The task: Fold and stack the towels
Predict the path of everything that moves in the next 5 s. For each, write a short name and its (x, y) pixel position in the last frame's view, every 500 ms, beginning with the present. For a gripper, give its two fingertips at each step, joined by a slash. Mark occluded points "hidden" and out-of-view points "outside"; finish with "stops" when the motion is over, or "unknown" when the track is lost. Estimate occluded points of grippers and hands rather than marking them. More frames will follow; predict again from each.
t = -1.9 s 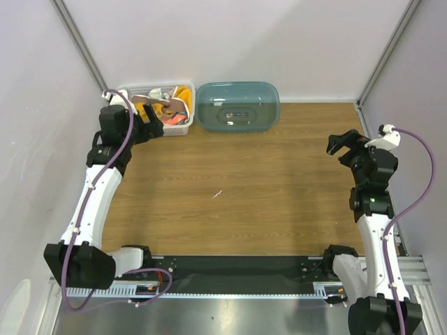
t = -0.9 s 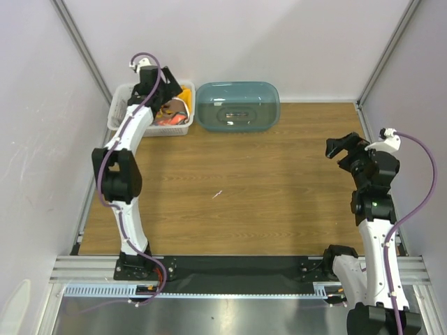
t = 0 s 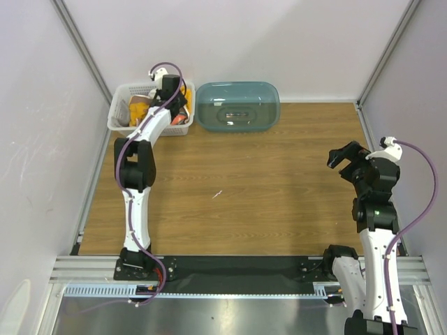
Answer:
yellow bear towel: (163, 105) (172, 90) (188, 110) (183, 156) (188, 177) (263, 182) (252, 195) (249, 197) stops
robot's left gripper: (174, 103)/(181, 99) (170, 76)/(170, 76) (170, 37)/(170, 37) (184, 134)/(184, 134) (202, 137)/(202, 137) (263, 141)/(263, 141) (232, 171)/(232, 171) (202, 177)/(224, 174) (192, 205)/(210, 200) (199, 196)/(210, 194) (207, 193)/(207, 193)
robot's right gripper: (332, 151)/(354, 163) (329, 148)/(349, 160) (317, 144)/(336, 153) (303, 156)/(322, 163) (295, 163)/(315, 171) (328, 177)/(346, 194) (316, 174)/(334, 189) (283, 173)/(302, 181) (269, 175)/(282, 180) (267, 177)/(279, 181) (274, 180)/(277, 182)

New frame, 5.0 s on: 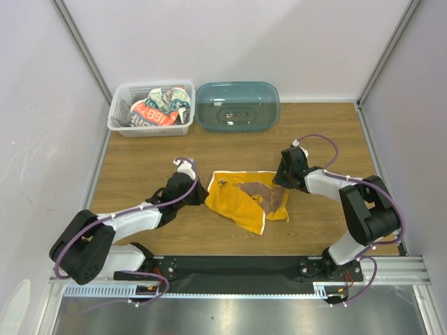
yellow bear towel: (249, 197) (248, 189) (244, 188) (244, 188) (244, 188) (240, 188) (234, 189) (230, 190) stops
robot's left gripper: (207, 192)/(207, 192) (198, 164)/(198, 164) (190, 161)/(206, 161) (204, 186)/(221, 182) (207, 209)/(221, 202) (212, 205)/(216, 203) (191, 195)/(191, 195) (170, 194)/(170, 194) (166, 189)/(185, 182) (212, 200)/(226, 204) (221, 205)/(230, 210)
robot's right gripper: (274, 180)/(278, 182) (288, 175)/(291, 176) (291, 174)/(294, 175) (287, 171)/(291, 172) (283, 166)/(288, 168) (285, 171)/(290, 174) (280, 184)/(285, 186) (286, 192)/(296, 196) (287, 192)/(300, 198) (293, 198)/(293, 198) (294, 185)/(294, 185)

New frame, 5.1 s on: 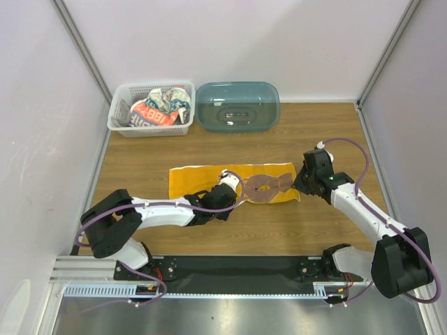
yellow bear towel: (231, 187) (235, 188) (238, 196) (239, 199) (240, 199) (240, 196) (241, 190) stops
robot's left gripper: (222, 206)/(229, 210) (224, 210)/(224, 210) (224, 222)/(224, 222) (209, 214)/(230, 224) (180, 189)/(202, 183) (175, 187)/(194, 179) (176, 176)/(195, 170) (176, 167)/(196, 161) (168, 194)/(186, 185) (169, 215)/(182, 204) (173, 217)/(179, 208)
robot's right gripper: (294, 185)/(294, 185) (299, 177)/(299, 177) (303, 184)/(303, 184) (298, 187)/(316, 197) (281, 169)/(297, 178) (277, 170)/(293, 178) (281, 161)/(296, 171) (282, 159)/(298, 168) (278, 159)/(295, 167) (263, 174)/(281, 179) (263, 170)/(281, 175)

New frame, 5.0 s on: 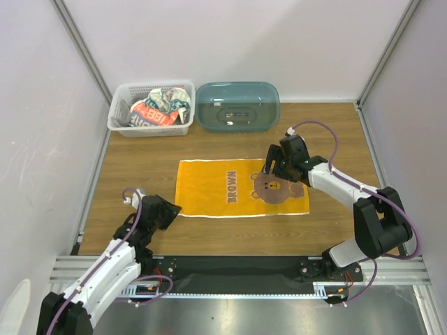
yellow bear towel: (242, 188) (239, 188) (239, 186) (240, 191) (240, 196) (241, 201) stops
robot's left gripper: (173, 216)/(179, 208) (172, 208)/(172, 208) (175, 184)/(175, 184) (196, 162)/(196, 162) (205, 161)/(205, 161) (222, 150)/(222, 150) (222, 144)/(222, 144) (224, 145)/(224, 145) (226, 151)/(226, 151) (222, 160)/(222, 160) (221, 161)/(221, 161)
robot's right gripper: (263, 170)/(281, 175) (276, 187)/(292, 192) (271, 200)/(286, 205) (253, 214)/(267, 217) (242, 235)/(252, 235) (228, 248)/(235, 247) (241, 195)/(255, 195) (266, 152)/(279, 155) (265, 142)/(277, 144) (265, 138)/(277, 141) (266, 137)/(276, 140)

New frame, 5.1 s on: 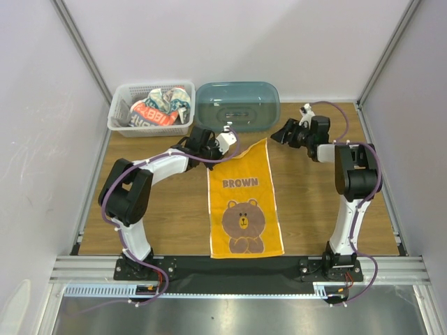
yellow bear towel: (244, 202) (244, 204) (243, 204) (243, 204) (242, 204) (242, 204) (242, 203) (243, 197) (248, 160) (236, 130) (229, 128)
robot's left gripper: (221, 161)/(221, 161) (218, 160)/(218, 160) (214, 158)/(214, 158) (212, 156)/(212, 156) (212, 156)/(212, 156) (211, 155)/(211, 155) (211, 155)/(211, 155) (207, 145)/(207, 145) (210, 118)/(210, 118) (195, 72)/(195, 72) (196, 81)/(196, 81)
robot's right gripper: (271, 137)/(280, 139) (263, 148)/(272, 146) (258, 142)/(269, 131) (267, 160)/(274, 143) (265, 156)/(269, 142) (262, 152)/(265, 140) (258, 145)/(260, 139) (258, 139)/(258, 139) (261, 98)/(261, 98) (275, 88)/(275, 88) (277, 105)/(277, 105)

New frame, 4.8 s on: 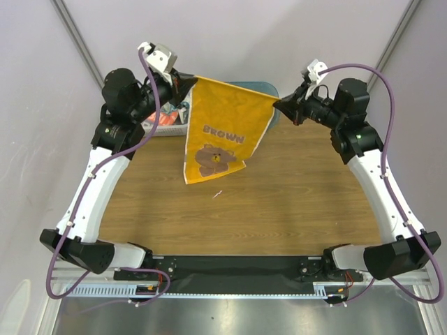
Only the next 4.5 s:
yellow bear towel: (223, 127) (236, 124) (235, 107) (245, 122) (249, 191) (248, 199) (247, 192) (241, 138) (242, 121) (244, 110)
robot's left gripper: (195, 76)/(195, 76) (196, 73)/(196, 73) (201, 40)/(201, 40) (202, 102)/(202, 102) (209, 158)/(209, 158) (212, 157)/(212, 157) (207, 147)/(207, 147) (204, 78)/(204, 78) (199, 45)/(199, 45) (176, 105)/(176, 105)
robot's right gripper: (276, 102)/(276, 102) (281, 89)/(281, 89) (285, 54)/(285, 54) (288, 108)/(288, 108) (293, 160)/(293, 160) (285, 161)/(285, 161) (284, 151)/(284, 151) (284, 92)/(284, 92) (289, 59)/(289, 59) (303, 105)/(303, 105)

